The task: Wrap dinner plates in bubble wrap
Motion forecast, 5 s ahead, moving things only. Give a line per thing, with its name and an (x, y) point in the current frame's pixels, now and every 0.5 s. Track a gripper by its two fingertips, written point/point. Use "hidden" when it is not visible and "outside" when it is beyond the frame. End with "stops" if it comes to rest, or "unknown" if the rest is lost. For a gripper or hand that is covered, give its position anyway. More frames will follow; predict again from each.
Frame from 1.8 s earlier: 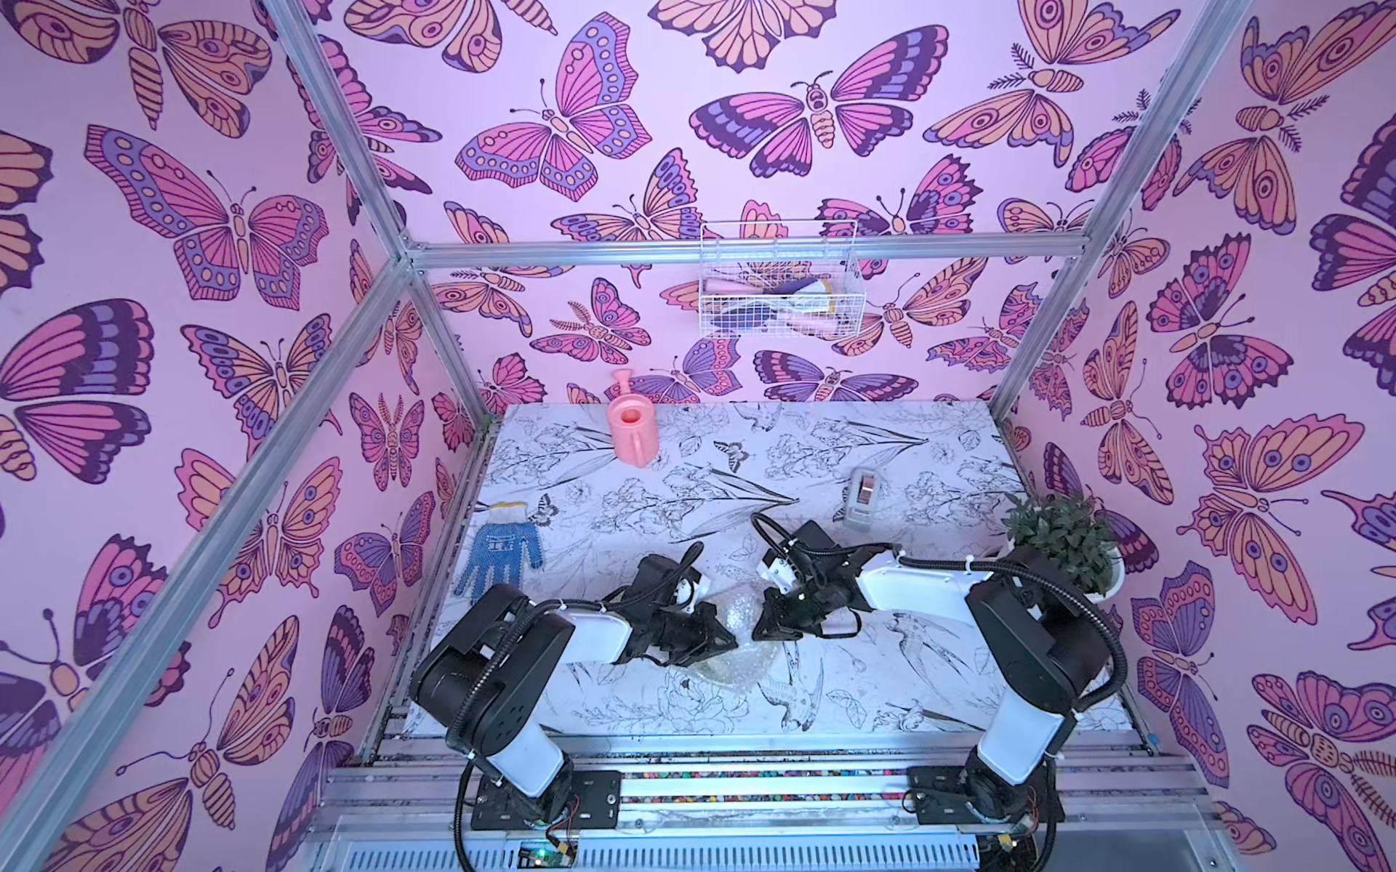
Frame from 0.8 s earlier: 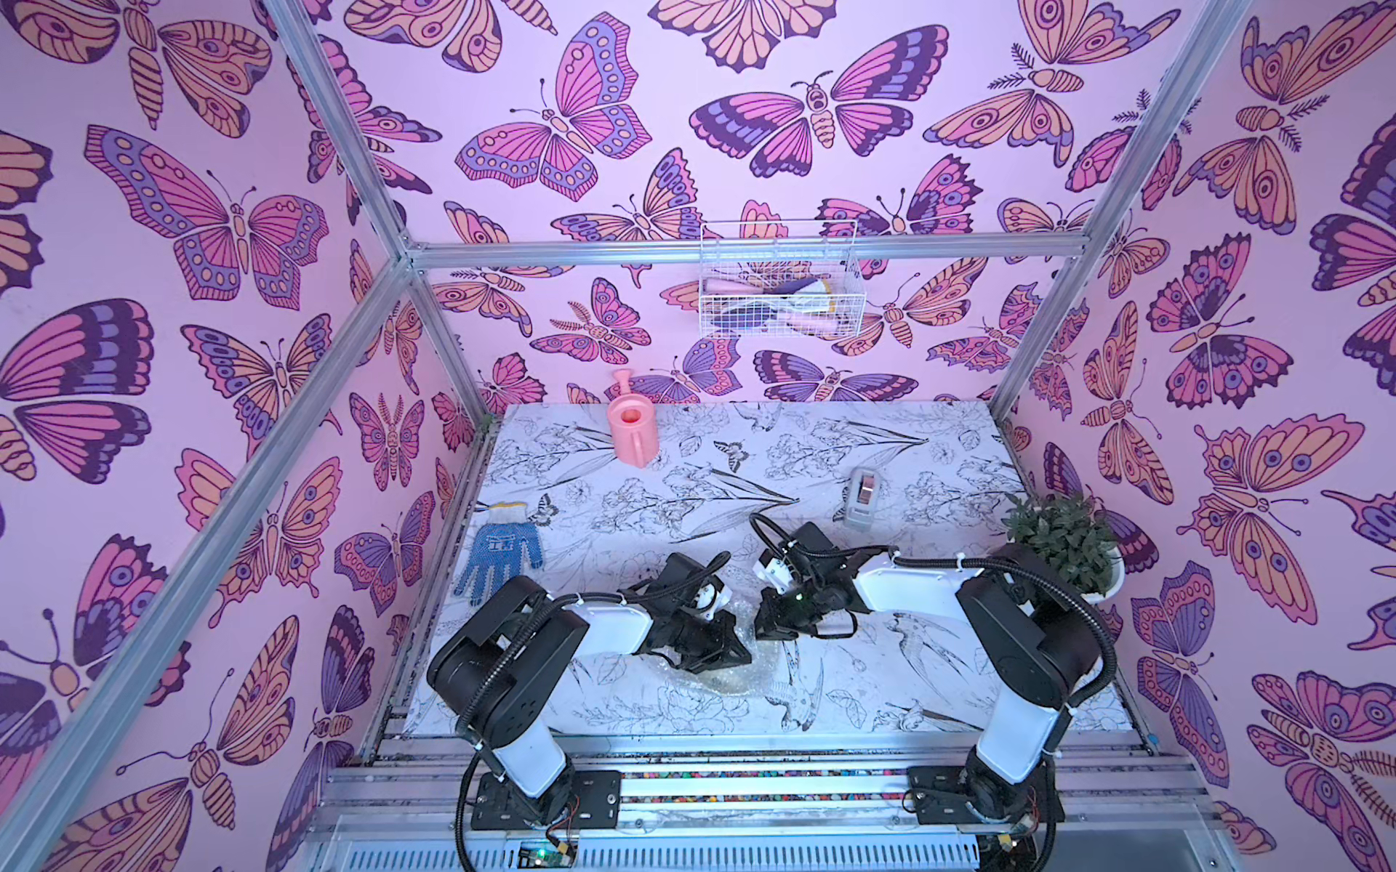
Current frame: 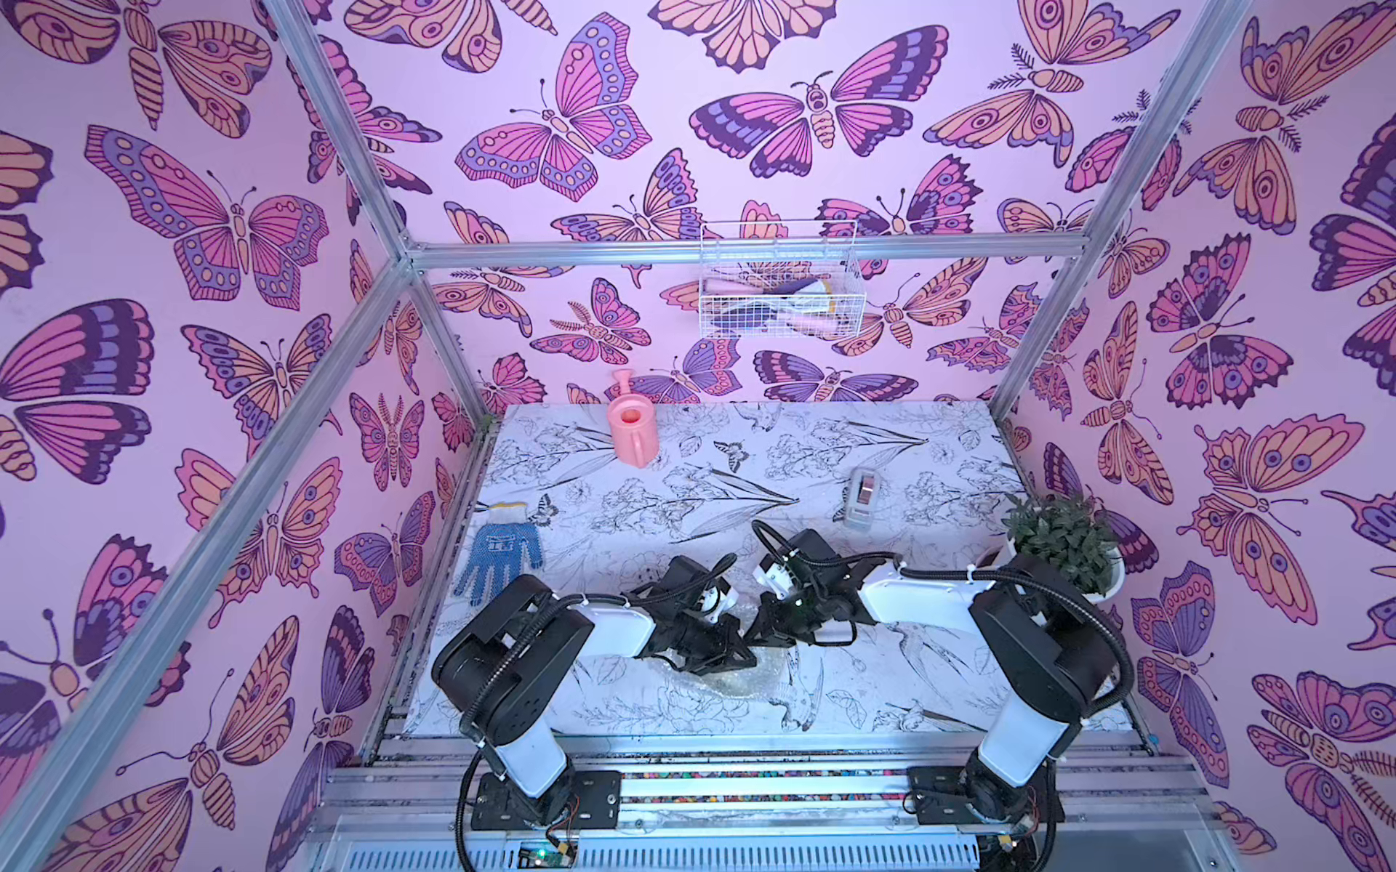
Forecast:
robot's left gripper: (755, 665)/(755, 664) (740, 647)/(754, 643) (724, 656)/(730, 654) (724, 656)/(729, 655) (704, 637)/(715, 636) (616, 647)/(641, 635) (622, 658)/(644, 646) (646, 628)/(647, 628) (728, 603)/(728, 603) (757, 614)/(757, 614) (759, 619)/(760, 619)

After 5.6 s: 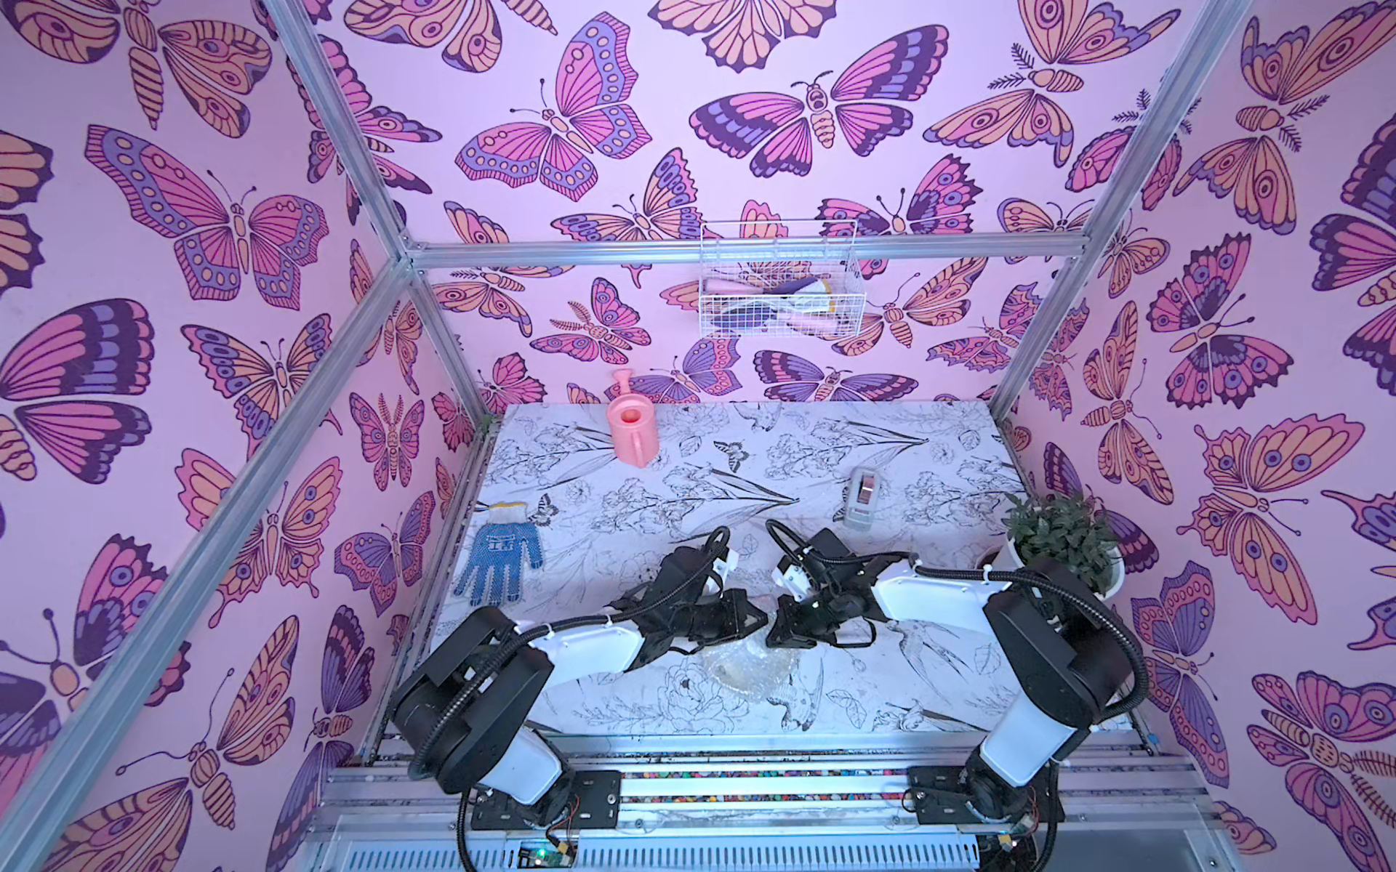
cream dinner plate: (750, 652) (756, 657) (763, 662) (768, 666) (766, 670) (759, 674) (742, 676) (735, 676) (742, 676) stops
robot's left gripper: (768, 620)/(768, 620) (778, 658)/(778, 658) (787, 663)/(788, 663) (788, 666)/(788, 666) (782, 678)/(783, 678) (773, 685)/(774, 685) (757, 687)/(768, 692) (726, 633)/(734, 635) (740, 670)/(740, 670) stops
robot's right gripper: (767, 645)/(767, 645) (766, 645)/(766, 645) (775, 634)/(784, 636) (776, 638)/(789, 642) (767, 643)/(780, 649) (762, 662)/(773, 666) (755, 672)/(756, 672) (748, 670)/(748, 670) (750, 667)/(757, 667) (757, 672)/(763, 673) (761, 670)/(763, 671)

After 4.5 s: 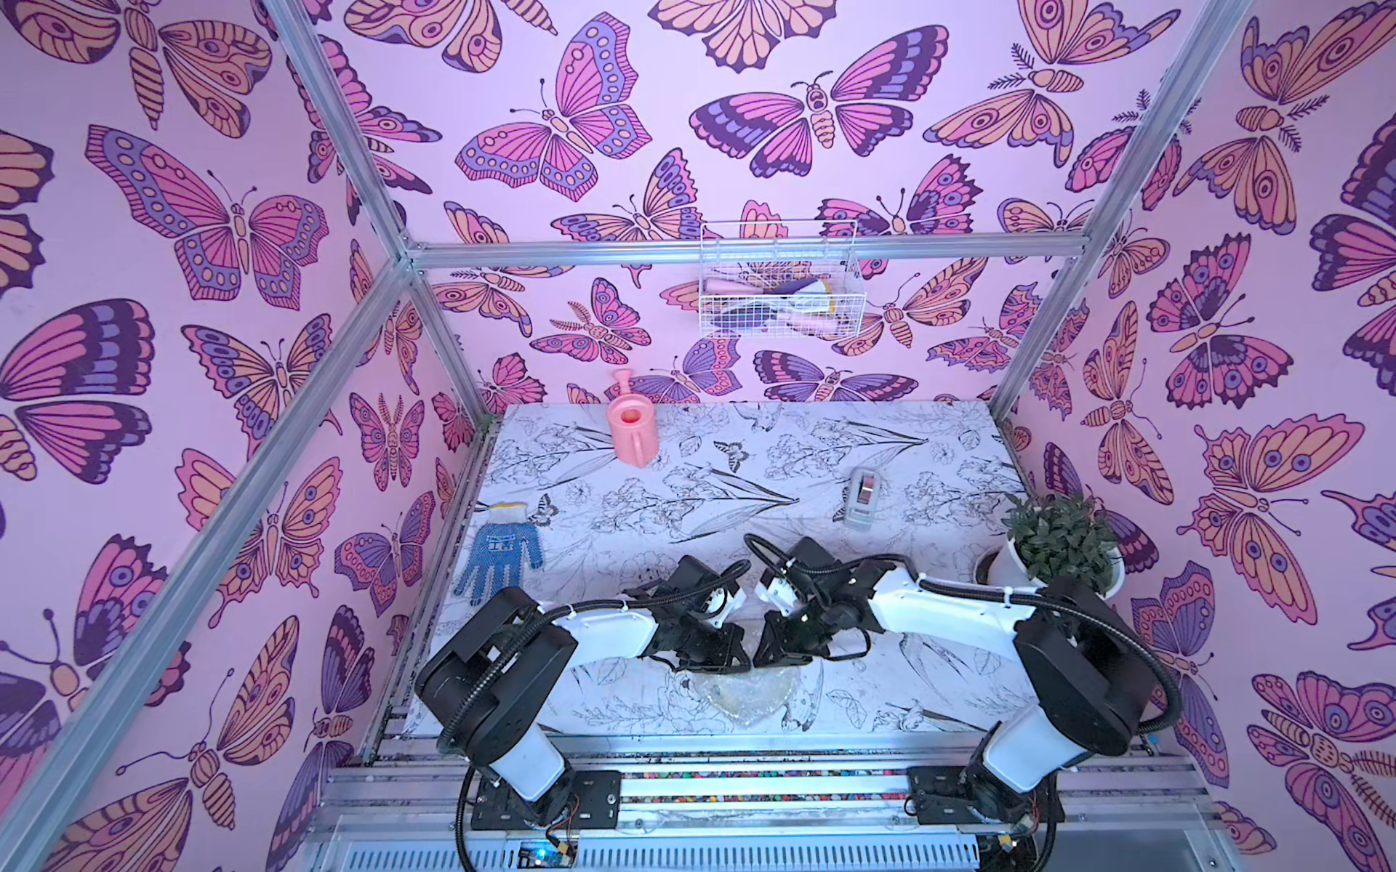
cream dinner plate: (748, 676) (742, 669) (739, 626) stops
clear bubble wrap sheet: (748, 671) (742, 665) (739, 621) stops
robot's left gripper: (749, 668)/(749, 668) (745, 663)/(746, 662) (735, 626)/(735, 625) stops
robot's right gripper: (754, 664)/(760, 665) (762, 675)/(764, 675) (765, 602)/(770, 603) (833, 490)/(841, 496) (874, 482)/(880, 491) (867, 497)/(872, 506) (862, 499)/(867, 509) (858, 496)/(861, 504) (860, 502)/(860, 503) (860, 502)/(860, 503) (860, 490)/(860, 491)

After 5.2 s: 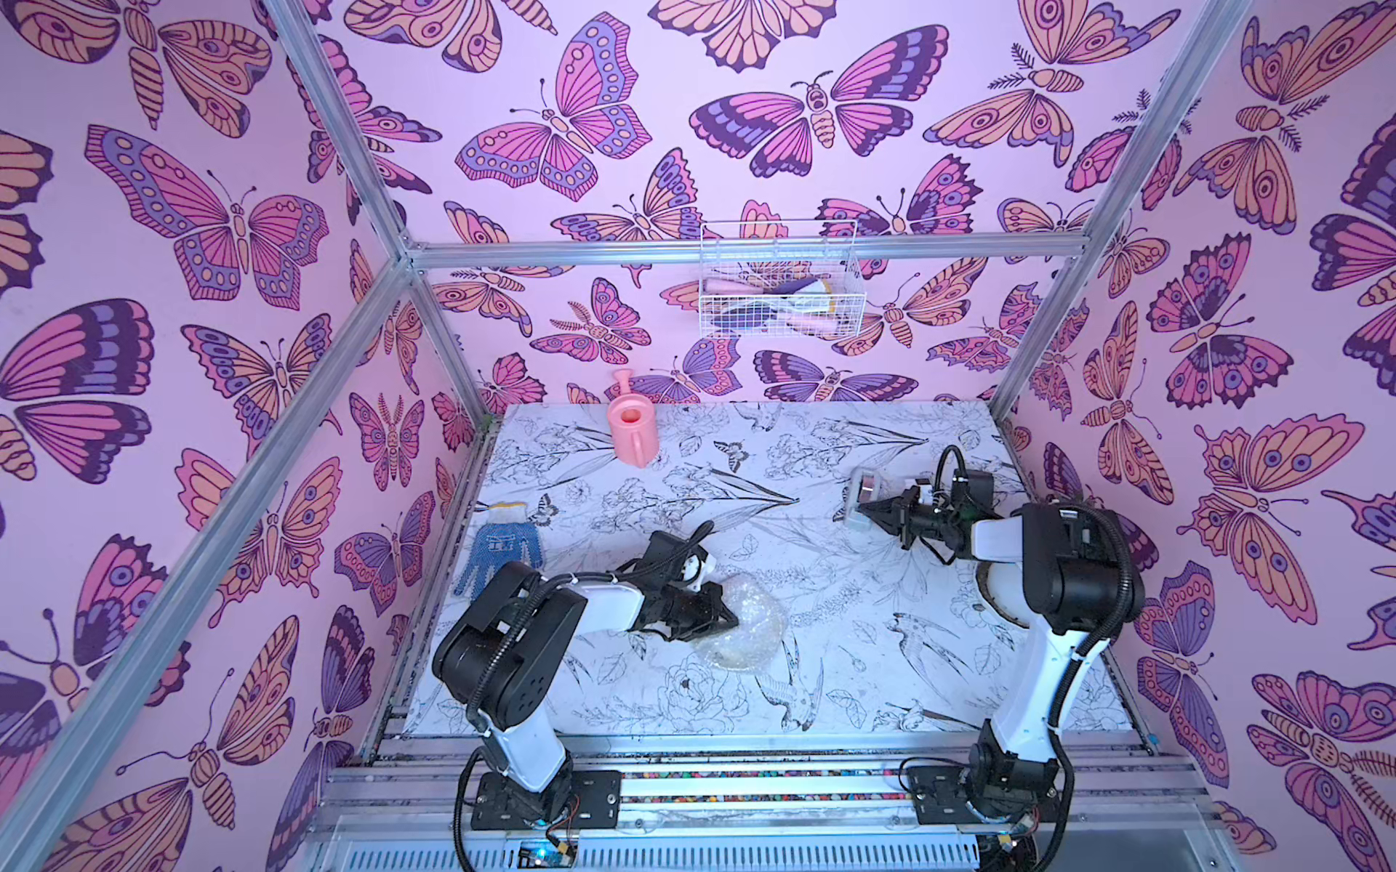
piece of clear tape: (859, 508) (855, 530) (855, 536) (851, 552) (857, 527) (857, 515) (857, 518) stops
robot's right gripper: (859, 508)/(859, 508) (850, 547)/(850, 547) (850, 556)/(851, 557) (846, 575)/(850, 584) (855, 532)/(861, 542) (853, 514)/(859, 524) (863, 519)/(871, 530) (850, 520)/(856, 532) (849, 521)/(853, 529) (851, 525)/(852, 525) (859, 540)/(860, 541)

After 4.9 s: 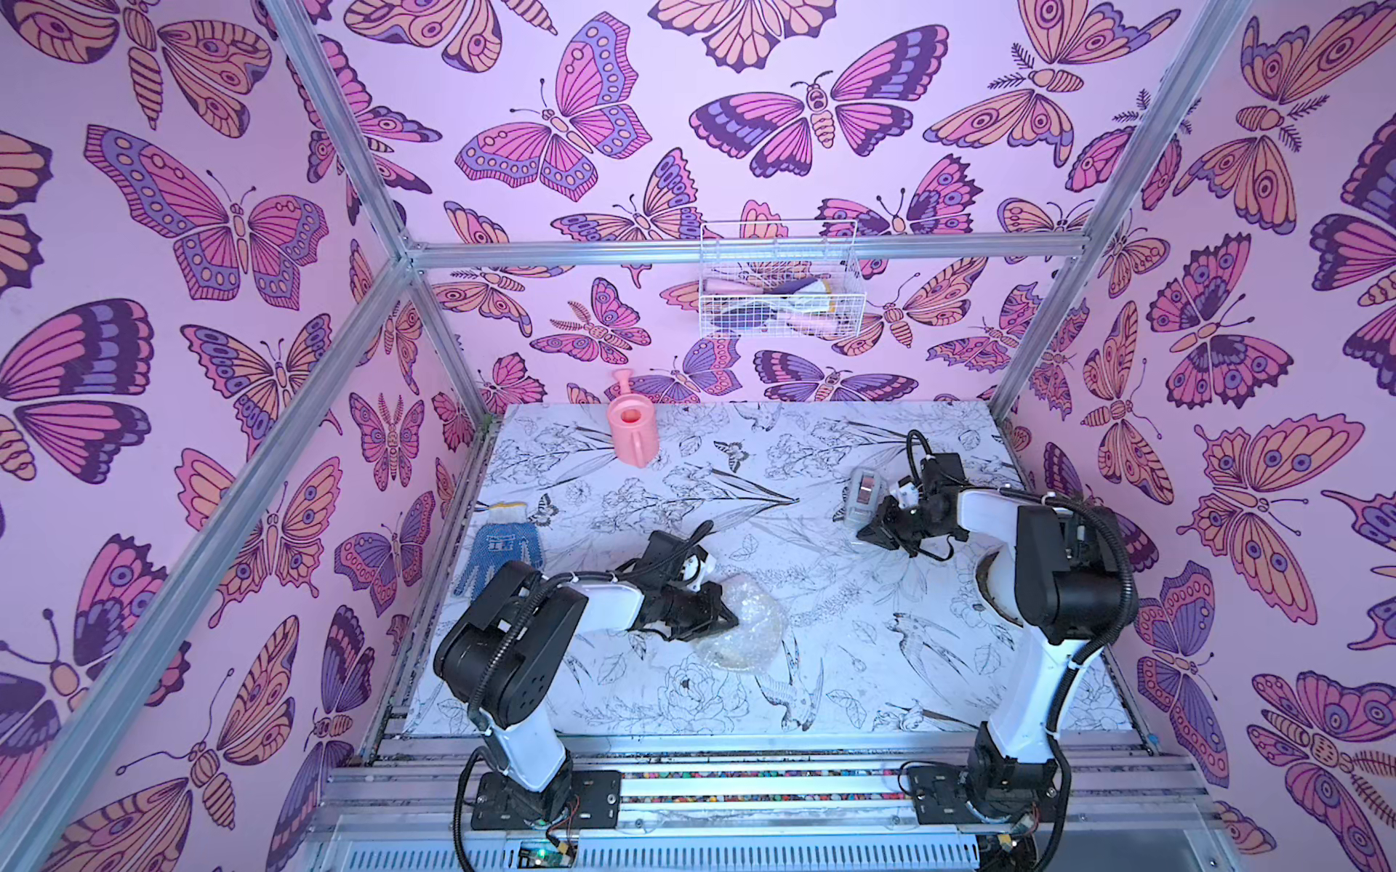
piece of clear tape: (857, 528) (862, 528) (832, 554) (766, 632) (733, 621) (733, 619) (741, 610) stops
robot's right gripper: (858, 535)/(858, 535) (863, 530)/(863, 530) (834, 552)/(834, 552) (760, 639)/(760, 639) (728, 622)/(728, 622) (734, 620)/(734, 620) (741, 608)/(741, 608) (754, 609)/(755, 609) (749, 615)/(762, 612) (749, 632)/(772, 619) (749, 644)/(776, 622)

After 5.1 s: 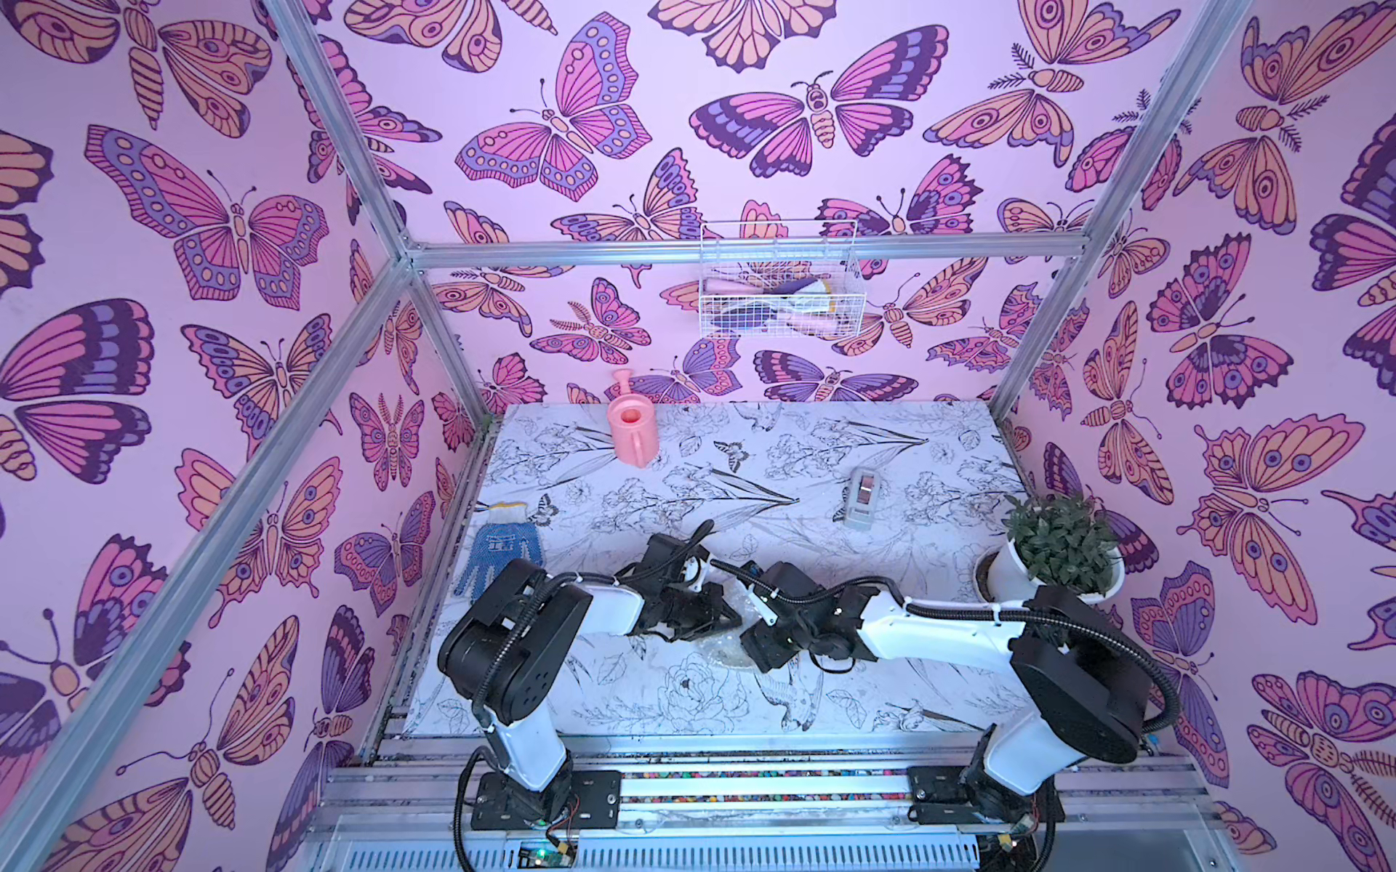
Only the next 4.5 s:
robot's left gripper: (738, 626)/(739, 625) (738, 626)/(739, 625) (739, 625)/(739, 625) (739, 625)/(739, 625) (739, 625)/(740, 625) (739, 625)/(740, 625) (740, 623)/(740, 623) (728, 579)/(733, 577) (601, 558)/(653, 547) (534, 567)/(587, 559)
robot's right gripper: (744, 647)/(777, 620) (741, 654)/(776, 620) (752, 630)/(788, 602) (748, 659)/(749, 659) (740, 638)/(740, 637) (748, 633)/(748, 633) (752, 620)/(752, 620) (761, 596)/(761, 596) (861, 535)/(913, 534) (917, 538)/(971, 545)

